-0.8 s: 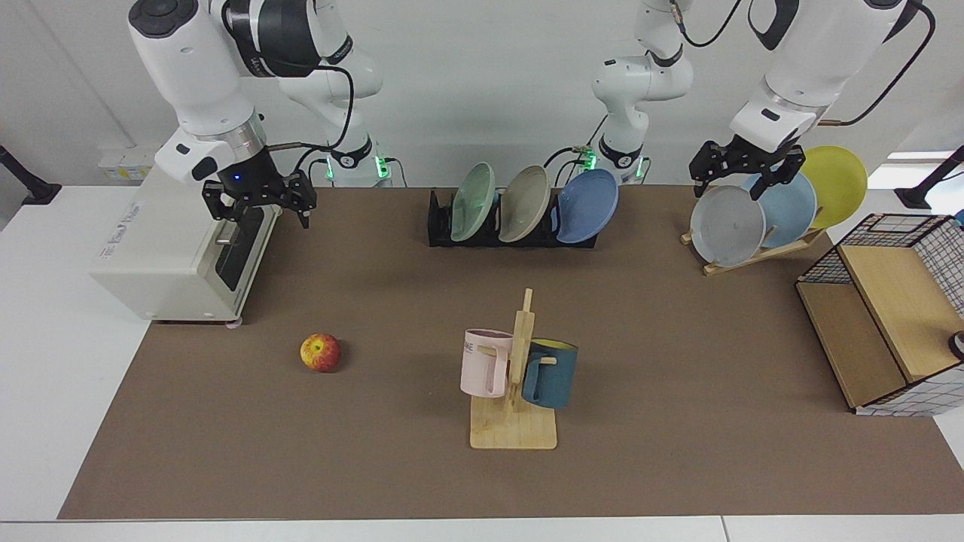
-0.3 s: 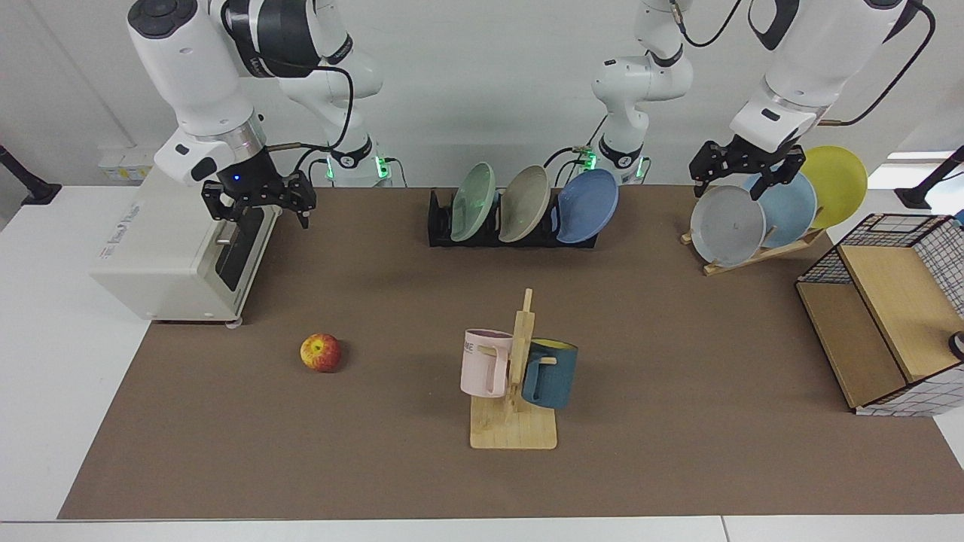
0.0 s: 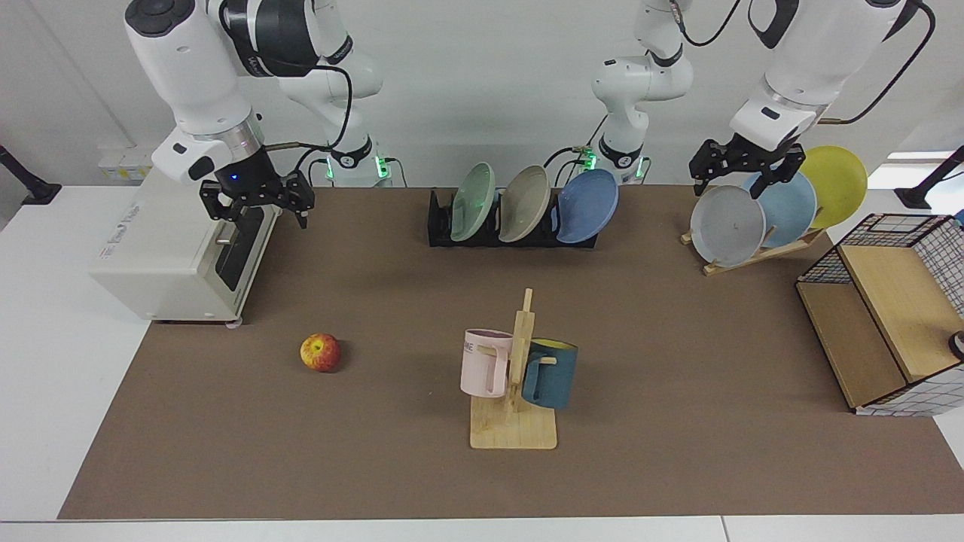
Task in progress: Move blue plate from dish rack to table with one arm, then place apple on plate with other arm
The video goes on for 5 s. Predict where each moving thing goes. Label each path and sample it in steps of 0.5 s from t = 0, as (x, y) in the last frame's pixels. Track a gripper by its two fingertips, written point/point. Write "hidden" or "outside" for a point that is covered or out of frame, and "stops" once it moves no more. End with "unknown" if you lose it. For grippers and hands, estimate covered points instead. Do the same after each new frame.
blue plate: (586, 206) (586, 206) (586, 206) (586, 206) (586, 206) (584, 204) (592, 197) (618, 214) (574, 264) (541, 288) (520, 300)
red and yellow apple: (319, 352) (319, 352) (319, 352) (319, 352) (319, 352) (319, 352) (319, 352) (318, 352) (314, 335) (308, 310) (315, 289)
left gripper: (238, 227)/(304, 227) (234, 242)/(303, 243) (241, 277)/(306, 273) (263, 331)/(322, 324) (284, 361)/(337, 355) (293, 368)/(343, 362) (297, 369)/(342, 363) (298, 365)/(338, 362) (295, 347)/(336, 344) (288, 324)/(332, 321) (296, 300)/(339, 301)
right gripper: (697, 194)/(753, 199) (689, 189)/(745, 193) (666, 184)/(718, 187) (613, 193)/(657, 199) (593, 199)/(625, 203) (597, 196)/(612, 199) (613, 178)/(620, 181) (645, 194)/(652, 198) (607, 250)/(610, 255) (573, 276)/(576, 282) (551, 281)/(569, 289)

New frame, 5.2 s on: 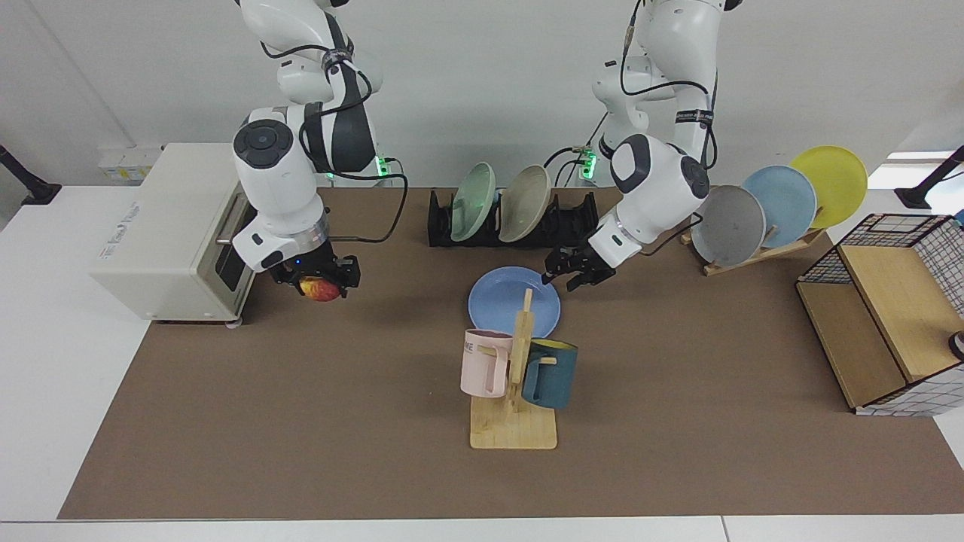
red and yellow apple: (319, 283) (339, 280) (378, 277) (484, 283) (502, 292) (512, 298) stops
left gripper: (300, 294)/(343, 295) (320, 290)/(363, 293) (358, 286)/(399, 291) (466, 289)/(502, 297) (487, 297)/(521, 304) (495, 302)/(534, 310) (492, 295)/(533, 306) (455, 283)/(501, 293) (358, 299)/(413, 302) (247, 291)/(311, 288) (233, 245)/(298, 244)
right gripper: (545, 282)/(569, 291) (574, 267)/(615, 276) (633, 225)/(684, 232) (673, 202)/(732, 206) (681, 199)/(739, 202) (689, 198)/(746, 200) stops

